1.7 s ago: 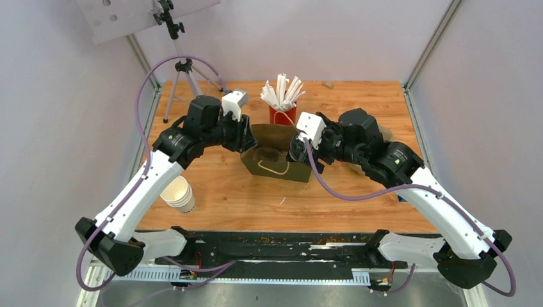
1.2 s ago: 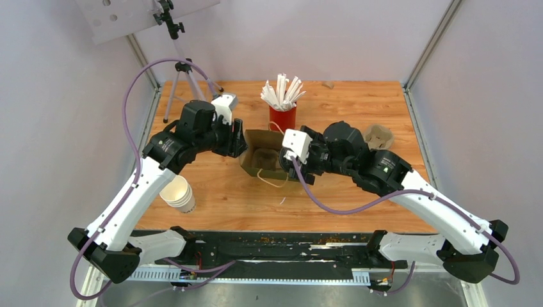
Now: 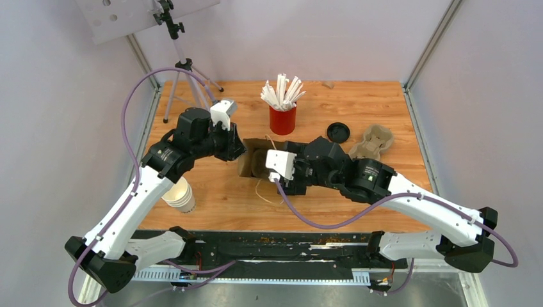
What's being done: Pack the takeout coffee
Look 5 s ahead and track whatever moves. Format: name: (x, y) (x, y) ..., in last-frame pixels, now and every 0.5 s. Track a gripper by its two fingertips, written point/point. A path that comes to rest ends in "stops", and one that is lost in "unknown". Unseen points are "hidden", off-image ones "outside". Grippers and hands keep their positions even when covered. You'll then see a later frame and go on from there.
green paper bag: (273, 159) (279, 159) (284, 159) (288, 159) (289, 159) (291, 159) (288, 158) (288, 160) (286, 164) stops
robot's left gripper: (244, 148)/(246, 149) (247, 149)/(247, 149) (256, 154)/(256, 154) (259, 157)/(259, 157) (257, 157)/(257, 157) (258, 156)/(258, 156) (257, 159)/(257, 159) (254, 156)/(254, 156) stops
robot's right gripper: (283, 180)/(287, 154) (284, 183)/(288, 157) (281, 183)/(284, 156) (277, 183)/(279, 158) (283, 182)/(285, 157) (286, 178)/(289, 153) (283, 174)/(285, 149) (279, 179)/(278, 155) (274, 181)/(272, 157) (271, 181)/(267, 158) (274, 178)/(270, 156)

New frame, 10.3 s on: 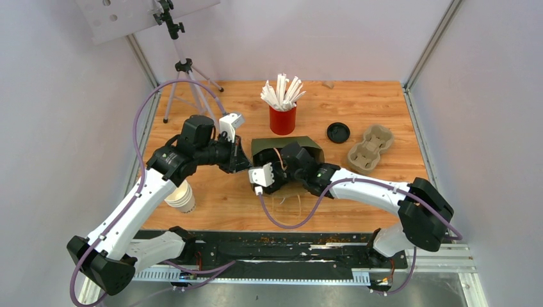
robot's right gripper: (269, 172)/(266, 151) (268, 171)/(266, 151) (268, 171)/(266, 151) (268, 171)/(266, 151) (270, 173)/(267, 150) (271, 174)/(268, 150) (272, 174)/(268, 150) (272, 172)/(269, 154) (266, 162)/(266, 158) stops

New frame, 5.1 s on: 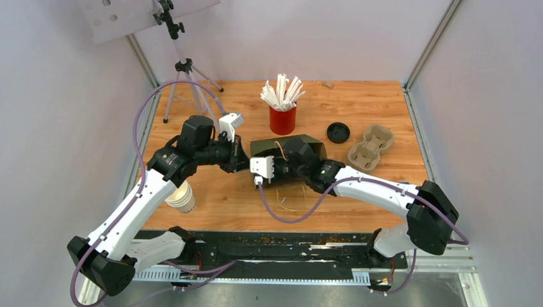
robot's right gripper: (266, 164)/(266, 160) (266, 163)/(266, 159) (265, 158)/(265, 155) (264, 157)/(265, 153) (266, 160)/(266, 157) (267, 159)/(267, 155) (267, 158)/(268, 155) (269, 160)/(270, 156) (274, 162)/(275, 158) (278, 162)/(279, 156) (282, 159)/(284, 151)

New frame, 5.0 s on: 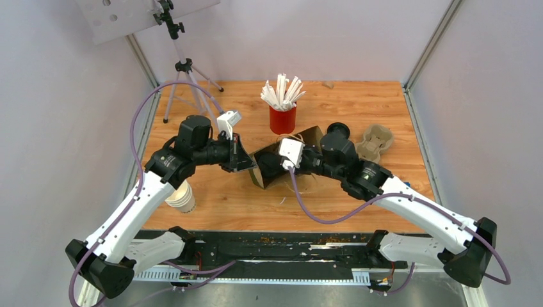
green paper bag: (287, 157) (287, 155) (283, 154) (279, 153) (276, 153) (274, 151) (275, 153) (279, 160) stops
robot's left gripper: (256, 164)/(256, 164) (255, 163)/(255, 163) (253, 156)/(253, 156) (248, 155)/(248, 155) (244, 152)/(244, 152) (243, 145)/(243, 145) (244, 137)/(245, 137) (238, 129)/(241, 128) (229, 130)/(239, 130) (214, 139)/(236, 140) (213, 150)/(236, 151)
robot's right gripper: (282, 159)/(284, 150) (282, 154)/(286, 143) (286, 148)/(291, 137) (290, 144)/(295, 132) (290, 144)/(297, 131) (286, 143)/(298, 127) (278, 128)/(291, 113) (277, 105)/(293, 93) (284, 85)/(301, 77) (306, 75)/(315, 73) (293, 67)/(303, 64)

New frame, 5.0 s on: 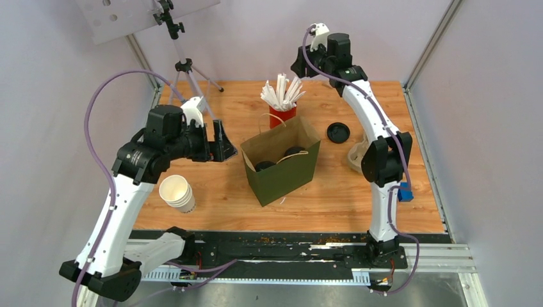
robot's right gripper: (294, 67)/(303, 64) (291, 80)/(299, 77) (291, 83)/(299, 80) (289, 79)/(295, 76) (290, 83)/(298, 80) (293, 81)/(296, 80) (296, 80)/(298, 79) (296, 84)/(302, 82) (296, 84)/(301, 83) (296, 85)/(300, 84) (298, 78)/(299, 78)

